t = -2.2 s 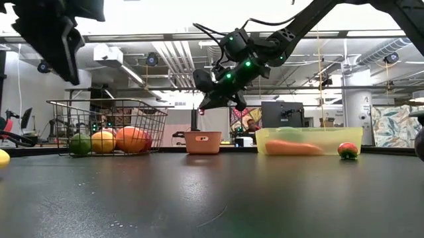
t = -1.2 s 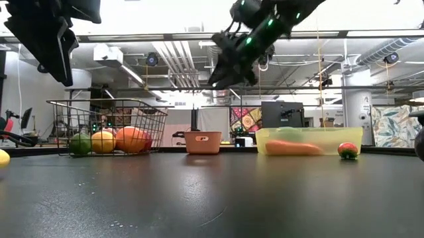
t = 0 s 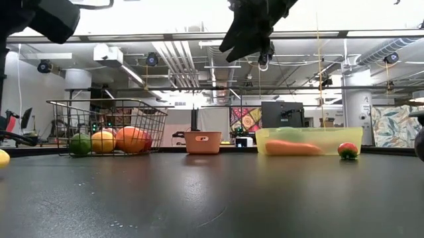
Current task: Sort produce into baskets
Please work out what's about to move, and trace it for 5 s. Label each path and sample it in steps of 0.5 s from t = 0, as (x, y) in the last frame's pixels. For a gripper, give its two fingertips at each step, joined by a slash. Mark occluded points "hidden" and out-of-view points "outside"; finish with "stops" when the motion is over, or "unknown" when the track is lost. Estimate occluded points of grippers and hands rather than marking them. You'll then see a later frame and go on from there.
yellow corn cob: (1, 159) (1, 159) (1, 159) (0, 146) (26, 114) (81, 55) (136, 3) (154, 9) (157, 14) (160, 15) (169, 29)
left gripper: (0, 119)/(0, 108) outside outside outside (44, 124)/(53, 118) outside outside outside (163, 0)/(166, 0) (165, 0)/(168, 0) (170, 0)/(173, 1)
right gripper: (220, 51)/(227, 61) (220, 51)/(227, 61) (220, 51)/(227, 61) (223, 56)/(230, 66) (231, 73)/(237, 83) (212, 51)/(216, 65) (191, 24)/(194, 43) (172, 2)/(174, 21) (155, 2)/(158, 16) (155, 0)/(159, 8) (159, 20)/(163, 24)

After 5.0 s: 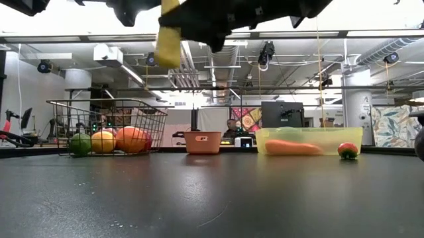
yellow corn cob: (170, 30) (235, 93) (262, 117) (270, 132) (274, 139) stops
left gripper: (170, 0)/(173, 1) (175, 8)/(174, 13) (173, 11)/(170, 24) (172, 13)/(169, 27) (171, 17)/(169, 30) (171, 15)/(171, 27) (172, 11)/(174, 22) (172, 18)/(174, 25) (175, 18)/(176, 26) stops
right gripper: (159, 21)/(164, 25) (226, 94)/(233, 89) (252, 116)/(260, 111) (256, 118)/(268, 115) (259, 96)/(270, 98) (281, 70)/(293, 77) (322, 88)/(333, 93) (342, 119)/(351, 116) (341, 137)/(350, 132) (342, 151)/(351, 145) (344, 158)/(351, 150)

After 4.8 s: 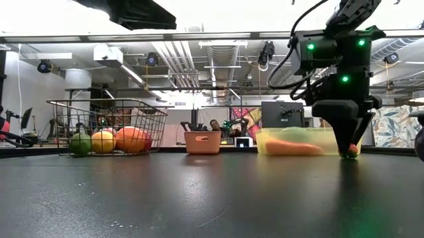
red strawberry: (348, 151) (347, 151) (292, 119) (221, 50) (207, 34) (206, 30) (205, 27) (205, 23) (204, 19) (204, 19) (196, 26)
left gripper: (176, 19)/(176, 27) (176, 19)/(176, 27) (178, 9)/(177, 13) (184, 3)/(184, 9) (195, 8)/(197, 18) (200, 14)/(201, 23) (205, 19)/(204, 27) (208, 18)/(206, 25) (208, 18)/(206, 24) (208, 17)/(206, 24) (199, 25)/(198, 31)
right gripper: (344, 157)/(353, 149) (344, 159)/(348, 151) (290, 123)/(295, 119) (219, 41)/(227, 55) (206, 24)/(213, 43) (205, 20)/(212, 39) (204, 16)/(210, 35) (203, 12)/(209, 32) (203, 7)/(208, 27) (203, 7)/(208, 27) (205, 10)/(209, 31)

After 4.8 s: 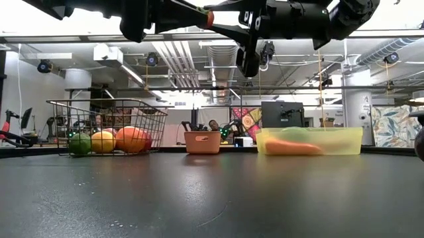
red strawberry: (204, 19) (183, 37) (162, 55) (135, 83) (114, 114) (115, 141) (116, 147) stops
left gripper: (208, 17)/(206, 24) (186, 38)/(185, 41) (163, 59)/(165, 57) (135, 88)/(139, 84) (112, 116)/(120, 110) (111, 118)/(120, 111) (124, 97)/(130, 96) (140, 71)/(142, 76) (156, 45)/(155, 57) (160, 47)/(159, 58) (164, 48)/(162, 58)
right gripper: (203, 7)/(208, 27) (207, 14)/(211, 38) (212, 21)/(215, 49) (214, 26)/(217, 56) (215, 29)/(217, 58) (216, 31)/(218, 61) (253, 39)/(261, 54) (299, 48)/(313, 45) (345, 58)/(366, 36) (385, 78)/(395, 64) (423, 99)/(423, 93)

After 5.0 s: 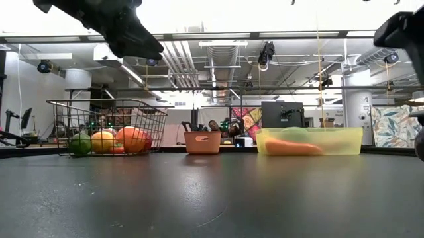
dark purple eggplant: (421, 144) (421, 144) (420, 144) (419, 143) (401, 128) (322, 105) (264, 90) (287, 108) (310, 126) (320, 133) (321, 133)
left gripper: (164, 48)/(162, 58) (164, 50)/(163, 59) (165, 51)/(163, 60) (166, 50)/(164, 60) (166, 42)/(164, 54) (165, 27)/(163, 34) (163, 15)/(162, 19) (163, 9)/(163, 19) (162, 4)/(164, 20) stops
right gripper: (423, 99)/(423, 93) (423, 122)/(423, 117) (423, 137)/(423, 135) (421, 142)/(423, 145) (391, 122)/(414, 126) (314, 102)/(332, 101) (257, 88)/(271, 84) (279, 101)/(293, 95) (300, 113)/(316, 106) (303, 101)/(319, 99) (293, 72)/(309, 81)

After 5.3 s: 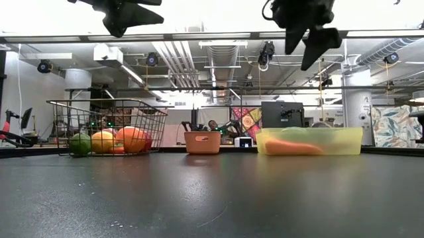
red chili pepper: hidden hidden hidden hidden hidden hidden hidden hidden (204, 95) (195, 122) (193, 129)
left gripper: (162, 3)/(164, 21) (161, 3)/(164, 19) (161, 2)/(165, 15) (162, 1)/(167, 12) (163, 1)/(167, 12) (164, 1)/(167, 13) (164, 0)/(167, 14) (160, 0)/(163, 11) (154, 0)/(157, 7) (139, 0)/(142, 0) (140, 0)/(144, 6)
right gripper: (288, 54)/(303, 70) (385, 77)/(390, 84) outside outside outside outside outside outside (199, 88)/(203, 91) (191, 114)/(195, 116) (189, 123)/(193, 125)

